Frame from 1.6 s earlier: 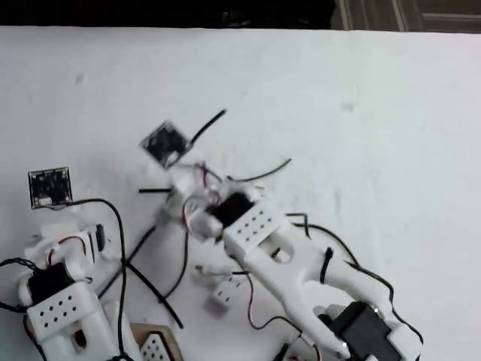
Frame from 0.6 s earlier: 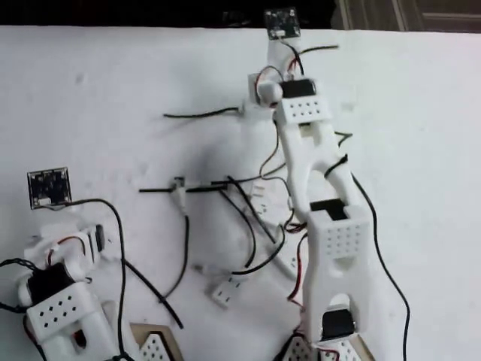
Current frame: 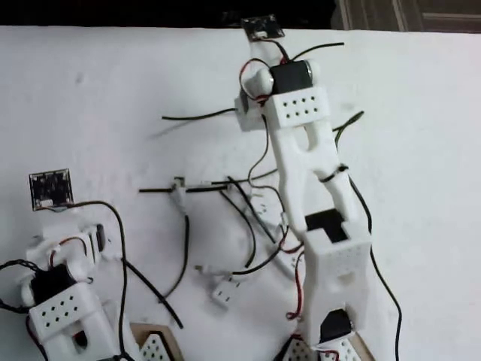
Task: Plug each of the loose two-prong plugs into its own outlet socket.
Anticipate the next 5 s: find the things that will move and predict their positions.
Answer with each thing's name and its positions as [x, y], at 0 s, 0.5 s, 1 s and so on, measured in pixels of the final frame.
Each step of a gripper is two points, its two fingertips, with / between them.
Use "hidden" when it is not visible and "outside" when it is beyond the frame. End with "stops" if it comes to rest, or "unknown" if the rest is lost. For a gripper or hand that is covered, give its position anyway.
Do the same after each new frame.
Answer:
white two-prong plug with black cord: [219, 271] [219, 271] [219, 271] [213, 273] [202, 276] [201, 275] [201, 275] [202, 278] [203, 281] [212, 277] [262, 241]
right gripper: [253, 114]/[282, 108] [251, 170]/[276, 162] [248, 227]/[271, 217] [247, 262]/[265, 253] [251, 253]/[266, 246] [257, 246]/[271, 239] [251, 259]/[264, 252] [247, 265]/[258, 259] [248, 262]/[257, 257] [254, 256]/[262, 252] [294, 235]/[302, 230]

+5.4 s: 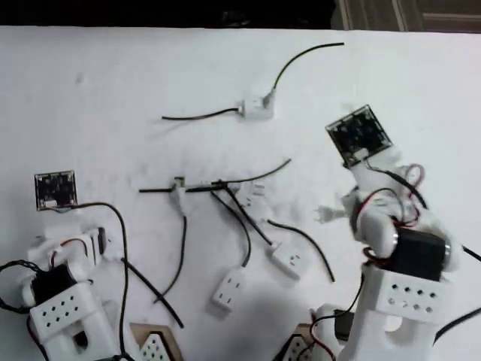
white two-prong plug with black cord: [334, 214] [306, 207] [287, 191] [279, 169] [276, 170] [276, 172] [272, 173] [269, 175] [275, 173] [274, 174] [261, 176]
left gripper: [77, 248]/[96, 244] [78, 248]/[98, 245] [78, 248]/[98, 245] [78, 248]/[98, 245] [78, 248]/[98, 245] [78, 248]/[98, 245] [78, 248]/[98, 245] [78, 248]/[98, 245] [79, 243]/[101, 240] [81, 216]/[112, 212] [111, 180]/[152, 181]
right gripper: [353, 212]/[362, 207] [310, 189]/[319, 182] [278, 165]/[289, 156] [270, 170]/[290, 162] [268, 193]/[291, 186] [271, 196]/[290, 191] [270, 196]/[286, 191] [270, 194]/[283, 189] [271, 187]/[284, 182] [265, 176]/[280, 171] [251, 174]/[266, 171]

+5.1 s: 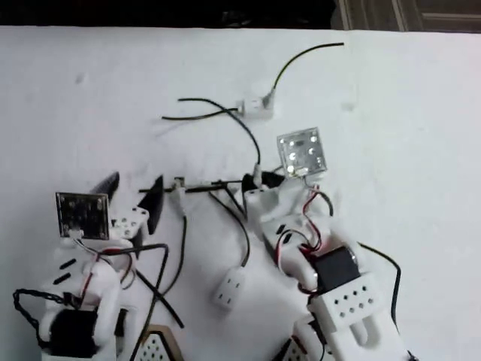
white two-prong plug with black cord: [258, 177] [245, 196] [241, 206] [241, 211] [230, 217] [232, 218] [234, 218] [237, 218] [243, 217] [254, 221] [313, 196]
left gripper: [118, 172]/[162, 175] [135, 178]/[177, 183] [146, 181]/[186, 188] [155, 183]/[195, 192] [166, 185]/[204, 196] [152, 184]/[193, 193] [139, 182]/[182, 189] [124, 183]/[169, 188] [100, 199]/[149, 203] [93, 235]/[150, 241] [158, 246]/[204, 267]
right gripper: [247, 174]/[262, 172] [235, 194]/[250, 190] [230, 204]/[246, 199] [228, 208]/[245, 203] [219, 216]/[234, 210] [221, 216]/[235, 210] [223, 215]/[237, 209] [227, 214]/[239, 208] [233, 214]/[245, 208] [242, 216]/[255, 211] [302, 186]/[316, 185]

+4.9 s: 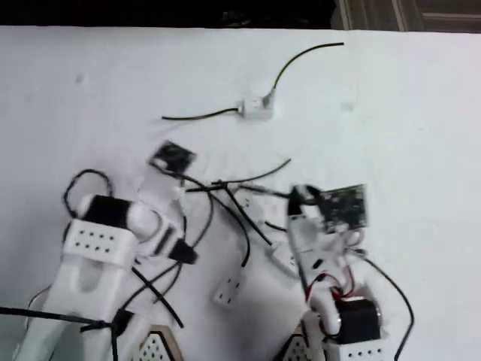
white two-prong plug with black cord: [307, 196] [340, 194] [340, 194] [340, 194] [316, 203] [293, 211] [269, 220] [218, 233] [186, 241] [180, 237] [179, 235]
white outlet socket with black cord: [230, 287] [230, 287] [230, 287] [221, 263] [211, 253] [201, 242] [192, 232] stops
white two-prong plug with black cord: [180, 201] [180, 201] [180, 201] [180, 201] [177, 198] [174, 195] [171, 193] stops
white two-prong plug with black cord: [198, 182] [198, 182] [198, 182] [198, 182] [197, 177] [197, 172] [197, 168] stops
left gripper: [149, 241]/[197, 259] [197, 267]/[234, 298] [210, 277]/[245, 305] [210, 259]/[234, 275] [162, 241]/[194, 248] [114, 222]/[153, 220] [66, 203]/[113, 193] [65, 229]/[104, 219] [66, 235]/[103, 225] stops
right gripper: [295, 187]/[309, 186] [331, 180]/[344, 182] [331, 180]/[344, 182] [331, 180]/[344, 182] [307, 191]/[320, 190] [283, 201]/[296, 198] [259, 211]/[271, 206] [210, 229]/[221, 221] [180, 242]/[190, 233] [173, 241]/[183, 231] [172, 240]/[183, 230]

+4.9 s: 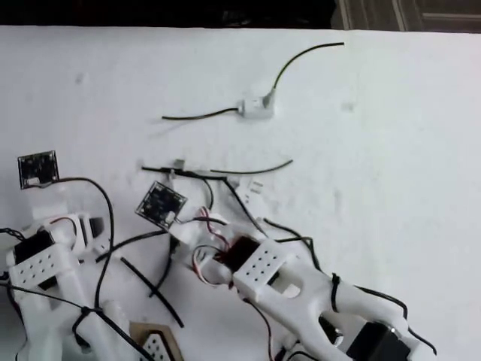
white two-prong plug with black cord: [179, 235] [178, 235] [176, 234] [178, 235] [182, 237] [188, 225] [205, 178] [227, 138] [236, 135] stops
white outlet socket with black cord: [192, 229] [191, 229] [191, 229] [193, 229] [196, 229] [202, 214] [220, 165] [242, 127] [249, 124] stops
right gripper: [172, 240]/[183, 230] [171, 240]/[182, 230] [171, 239]/[181, 230] [173, 240]/[184, 230] [177, 242]/[188, 232] [181, 228]/[192, 218] [196, 178]/[209, 169] [219, 137]/[233, 129] [228, 140]/[246, 130] [245, 171]/[268, 158] [240, 196]/[263, 181]

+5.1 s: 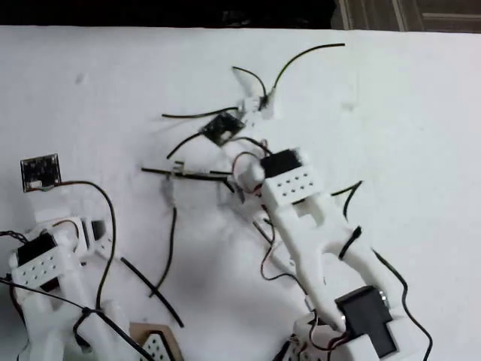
white two-prong plug with black cord: [171, 193] [171, 193] [171, 194] [180, 194] [200, 192] [297, 204] [327, 215] [334, 217] stops
right gripper: [238, 200]/[260, 185] [174, 208]/[192, 190] [170, 208]/[184, 195] [175, 204]/[187, 195] [195, 195]/[207, 187] [298, 207]/[309, 199] [326, 221]/[335, 210] [328, 235]/[344, 218] [318, 247]/[337, 226] [314, 244]/[334, 223] [313, 237]/[329, 220]

